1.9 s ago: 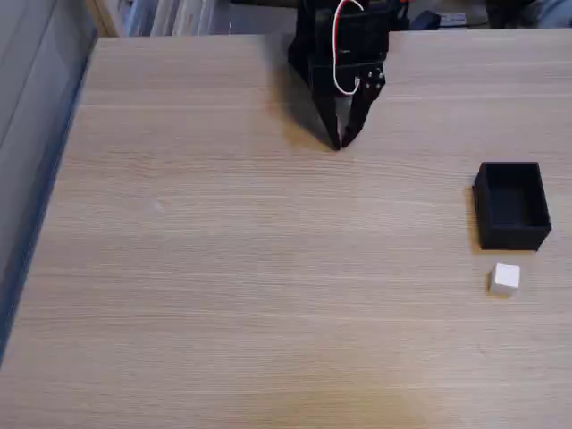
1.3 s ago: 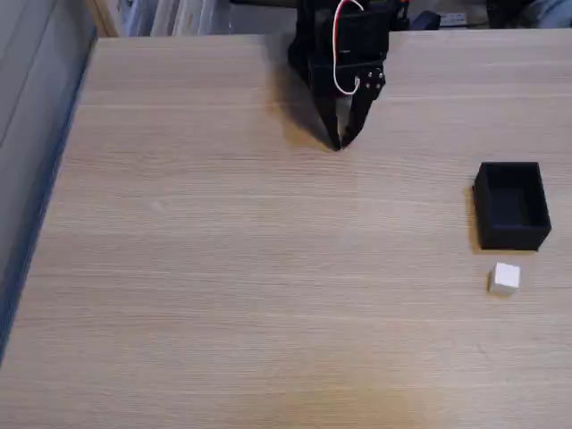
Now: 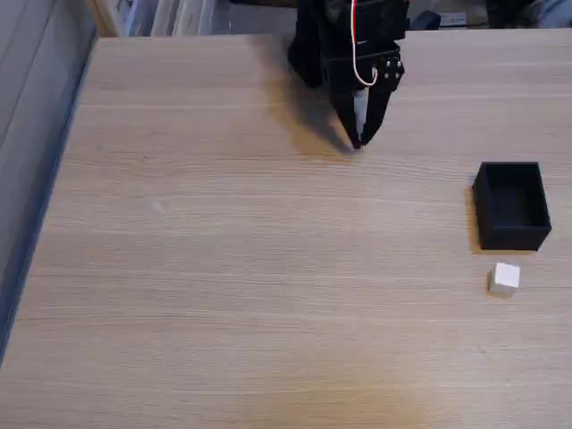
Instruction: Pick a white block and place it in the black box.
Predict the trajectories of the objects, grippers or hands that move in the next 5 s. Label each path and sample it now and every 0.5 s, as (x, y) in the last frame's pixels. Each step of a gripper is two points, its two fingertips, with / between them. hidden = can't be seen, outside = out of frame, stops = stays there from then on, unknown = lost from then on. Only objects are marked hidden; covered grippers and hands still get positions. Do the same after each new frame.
gripper: (361, 147)/(361, 147) (394, 150)/(394, 150) (432, 163)/(434, 163) (460, 189)/(491, 183) (483, 214)/(518, 208) (495, 240)/(536, 236) (500, 261)/(542, 257) (481, 276)/(521, 276) (479, 282)/(519, 282) (482, 281)/(522, 281) (490, 276)/(530, 275)

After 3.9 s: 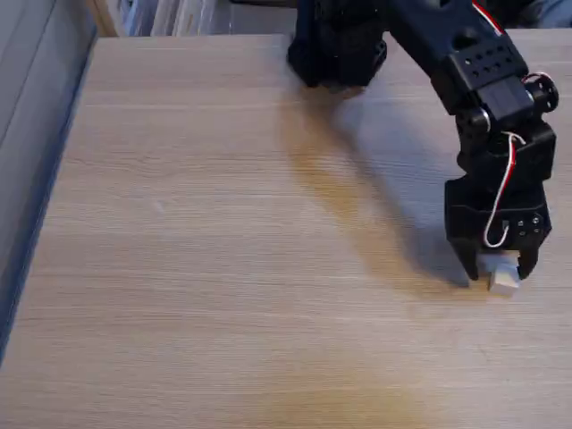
white block: (505, 279) (505, 279) (505, 279) (505, 279) (505, 279) (494, 276) (503, 233) (506, 164) (523, 163) (515, 190) (514, 195)
gripper: (480, 282)/(520, 282) (479, 282)/(519, 283) (491, 275)/(532, 275) (494, 283)/(534, 283) (485, 287)/(521, 288) (484, 285)/(501, 285) (489, 247)/(507, 245) (500, 171)/(517, 166) (515, 175)/(532, 170) (510, 192)/(543, 184) (455, 176)/(455, 176)

